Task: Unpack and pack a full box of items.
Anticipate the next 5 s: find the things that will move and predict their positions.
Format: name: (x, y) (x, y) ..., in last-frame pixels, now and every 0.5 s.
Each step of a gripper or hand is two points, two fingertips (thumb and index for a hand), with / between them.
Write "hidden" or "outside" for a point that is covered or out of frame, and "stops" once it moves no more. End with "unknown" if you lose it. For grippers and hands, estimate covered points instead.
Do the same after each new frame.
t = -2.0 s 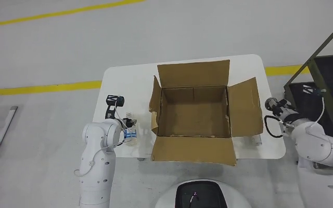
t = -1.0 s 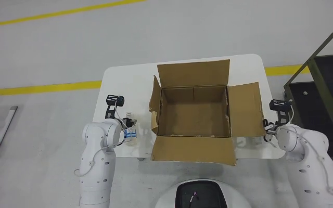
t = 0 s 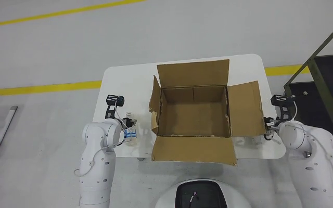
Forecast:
clear bottle with blue and white label: (131, 129) (131, 129) (131, 129) (131, 129) (131, 129) (131, 129) (131, 129) (131, 129) (126, 121) (120, 111) (122, 93)
robot's left gripper: (109, 118)/(137, 121) (109, 118)/(137, 121) (109, 118)/(137, 121) (109, 118)/(137, 121) (109, 118)/(137, 121) (109, 119)/(138, 121) (108, 127)/(136, 128) (111, 131)/(138, 131) (120, 129)/(135, 130) (115, 119)/(126, 119) (118, 95)/(130, 95)
robot's right gripper: (259, 119)/(278, 123) (284, 85)/(293, 87) (259, 70)/(259, 70) (251, 69)/(252, 69) (251, 69)/(252, 69) (251, 69)/(252, 69) (251, 69)/(252, 69) (251, 69)/(252, 69) (251, 69)/(252, 69) (253, 69)/(253, 69) (304, 54)/(304, 54)

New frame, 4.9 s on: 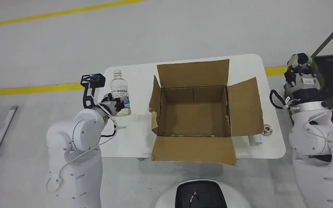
clear bottle with blue and white label: (120, 94) (131, 89) (144, 78) (179, 96) (183, 102) (182, 110) (182, 117) (179, 119) (176, 121) stops
robot's left gripper: (114, 98)/(126, 97) (125, 93)/(137, 94) (138, 83)/(151, 84) (181, 98)/(193, 100) (175, 105)/(186, 106) (176, 115)/(186, 116) (175, 121)/(186, 121) (170, 122)/(185, 121) (165, 112)/(194, 115) (159, 97)/(191, 105) (138, 85)/(174, 91)
robot's right gripper: (294, 55)/(294, 55) (304, 58)/(305, 58) (295, 57)/(295, 57) (299, 56)/(299, 56) (274, 59)/(274, 59) (250, 74)/(250, 74) (248, 76)/(248, 76) (249, 77)/(249, 77) (266, 66)/(267, 66) (306, 75)/(307, 74) (302, 88)/(302, 88)

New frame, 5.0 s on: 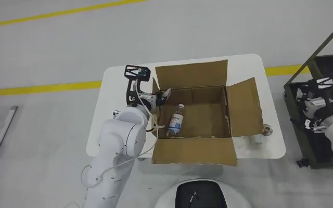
small white spray bottle: (254, 133) (254, 133) (254, 133) (254, 133) (254, 132) (253, 132) (253, 131) hidden (259, 119) (278, 98) (233, 108)
robot's right gripper: (299, 89)/(299, 89) (285, 121)/(286, 121) (276, 127)/(288, 122) (261, 134)/(291, 125) (250, 135)/(273, 127) (251, 131)/(266, 127) (250, 132)/(265, 129) (248, 134)/(261, 130) (251, 130)/(258, 128) (280, 96)/(286, 97) (228, 112)/(231, 111)

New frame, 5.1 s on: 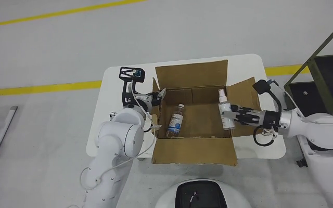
small white spray bottle: (226, 110) (221, 113) (201, 114) (197, 114) (194, 116) (192, 117) stops
robot's left gripper: (131, 87)/(167, 91) (107, 101)/(143, 99) stops
robot's right gripper: (223, 114)/(226, 113) (218, 116)/(221, 115) (194, 116)/(201, 116) (193, 116)/(199, 117) (191, 115)/(198, 117) (186, 116)/(193, 117) (180, 112)/(194, 115) (210, 96)/(211, 96) (280, 99)/(280, 99) (290, 126)/(290, 126) (285, 126)/(285, 126)

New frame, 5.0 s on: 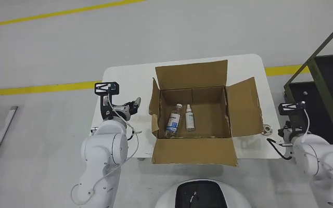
round metal flange: (266, 130) (266, 130) (266, 130) (266, 130) (266, 130) (266, 130) hidden hidden (276, 105) (257, 104) (211, 107)
robot's right gripper: (285, 126)/(285, 126) (277, 127)/(283, 126) (264, 130)/(278, 128) (262, 131)/(276, 129) (261, 129)/(276, 127) (257, 132)/(271, 130) (256, 133)/(268, 131) (260, 131)/(264, 130) (276, 104)/(279, 106) (255, 103)/(255, 105) (210, 108)/(214, 108)

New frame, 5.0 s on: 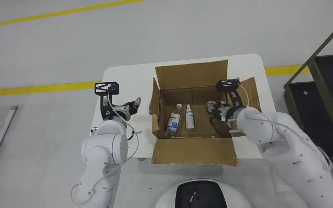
round metal flange: (211, 107) hidden hidden hidden (204, 119) (204, 119) (204, 119) (204, 119) (204, 119) (204, 119) hidden
robot's left gripper: (107, 101)/(142, 99) (107, 101)/(142, 99) (107, 101)/(142, 99) (107, 101)/(142, 99) (107, 101)/(142, 99) (107, 101)/(142, 99) (107, 101)/(142, 99) (107, 101)/(142, 99) (107, 101)/(142, 99) (107, 101)/(142, 99) (123, 99)/(151, 106)
robot's right gripper: (210, 108)/(214, 108) (203, 111)/(207, 111) (200, 117)/(209, 115) (196, 105)/(207, 104) (275, 83)/(275, 83) (268, 112)/(268, 112) (242, 108)/(242, 108) (227, 110)/(227, 110) (224, 110)/(224, 110) (219, 101)/(219, 101) (215, 97)/(215, 97)

